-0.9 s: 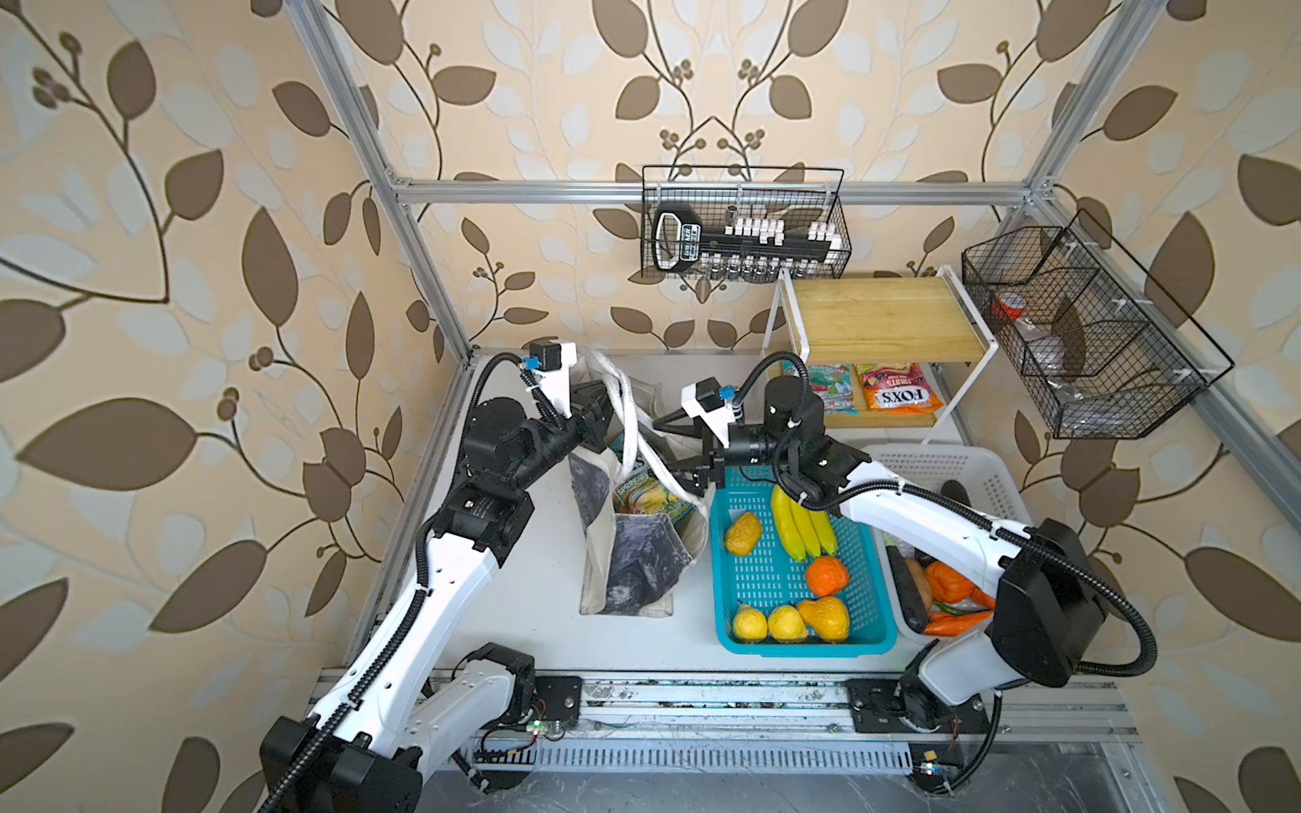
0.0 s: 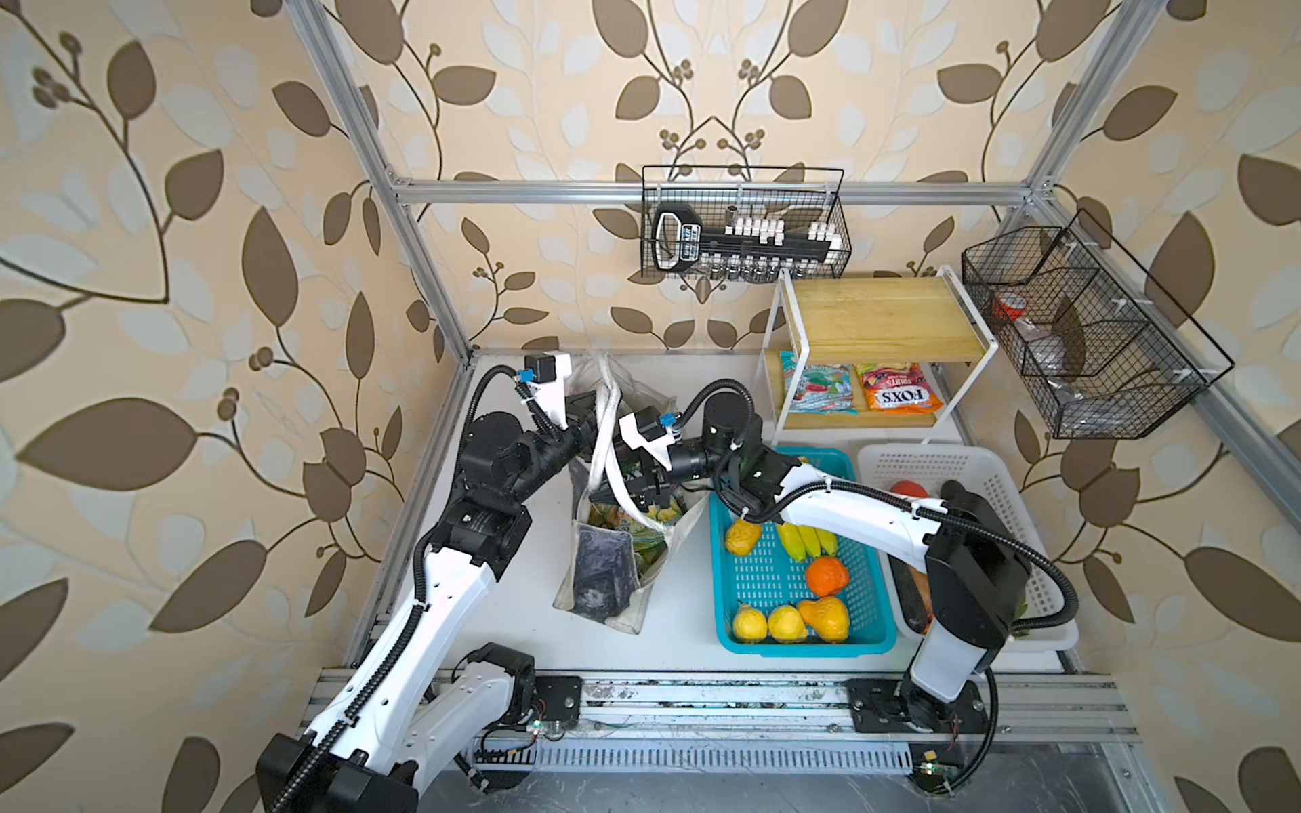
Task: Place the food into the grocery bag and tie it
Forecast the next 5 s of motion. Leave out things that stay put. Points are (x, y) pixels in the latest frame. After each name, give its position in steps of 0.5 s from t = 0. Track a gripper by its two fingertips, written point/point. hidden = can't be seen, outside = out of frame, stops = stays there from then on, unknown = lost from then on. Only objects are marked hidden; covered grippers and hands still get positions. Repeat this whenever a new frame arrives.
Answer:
cream tote bag with dark print: (622, 508) (626, 499) (631, 489) (634, 479) (635, 467) (640, 465) (637, 471) (630, 479) (622, 488) (622, 484) (624, 468)
left gripper: (612, 413)/(606, 398) (586, 415)/(580, 402) (561, 418)/(554, 406) (542, 422)/(533, 410) (551, 429)/(543, 417) (574, 431)/(565, 420) (571, 429)/(560, 417) (576, 430)/(564, 417) (579, 435)/(567, 421) (539, 429)/(533, 415) (516, 411)/(508, 402)
right gripper: (626, 488)/(618, 463) (641, 465)/(635, 445) (657, 441)/(653, 426) (670, 417)/(668, 405) (678, 399)/(677, 387) (677, 413)/(679, 400) (661, 432)/(661, 420) (638, 450)/(635, 437) (612, 470)/(606, 455) (636, 425)/(638, 413) (697, 392)/(699, 382)

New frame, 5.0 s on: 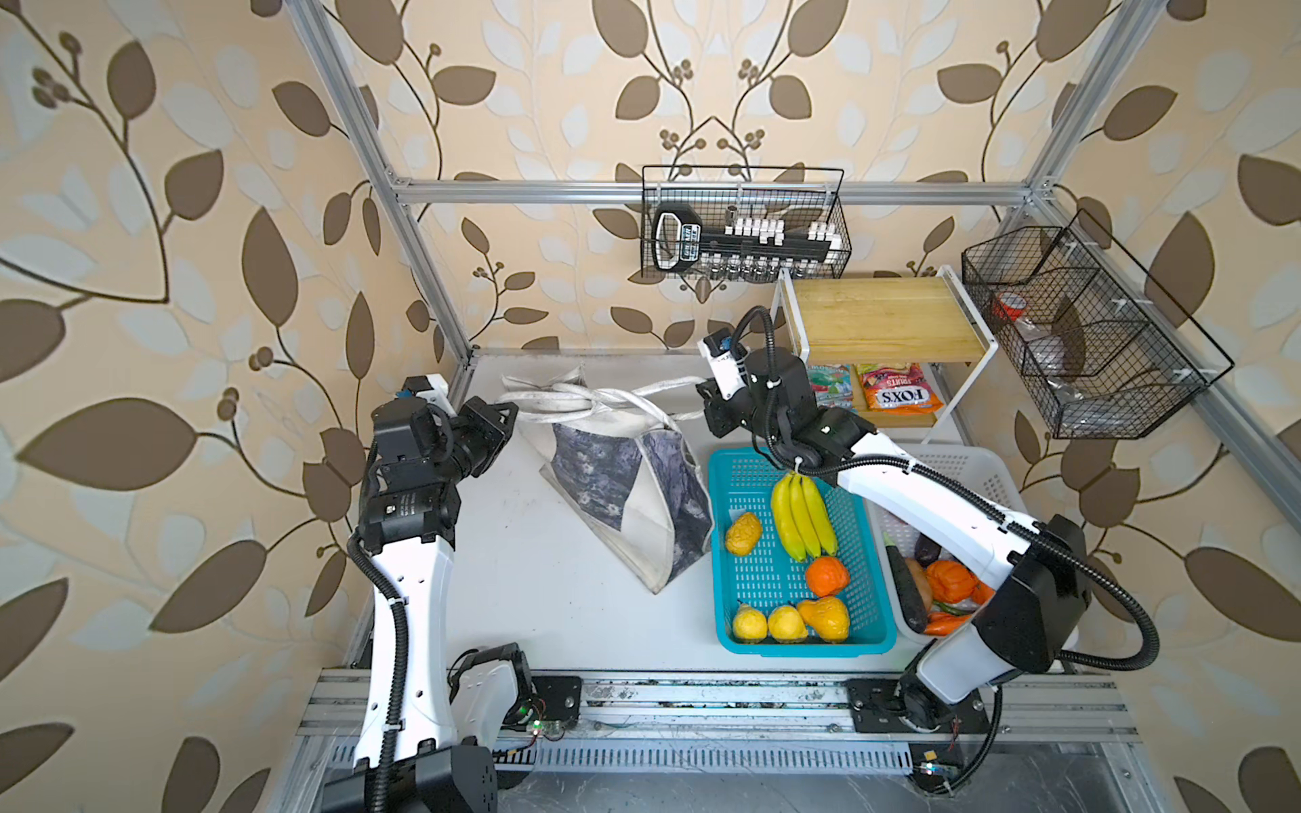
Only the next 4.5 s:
cream tote bag with dark print: (624, 467) (611, 445) stops
left gripper: (516, 411)/(508, 402) (501, 392)/(493, 384) (501, 400)/(493, 394) (507, 416)/(498, 410) (503, 411)/(497, 395) (521, 431)/(513, 414) (546, 463)/(537, 447) (571, 494)/(561, 480) stops
right gripper: (697, 392)/(699, 382) (685, 363)/(689, 353) (678, 358)/(682, 348) (681, 367)/(685, 357) (675, 360)/(682, 350) (723, 393)/(730, 381) (790, 442)/(796, 427) (858, 490)/(862, 474) (858, 485)/(865, 469) (854, 477)/(861, 461)

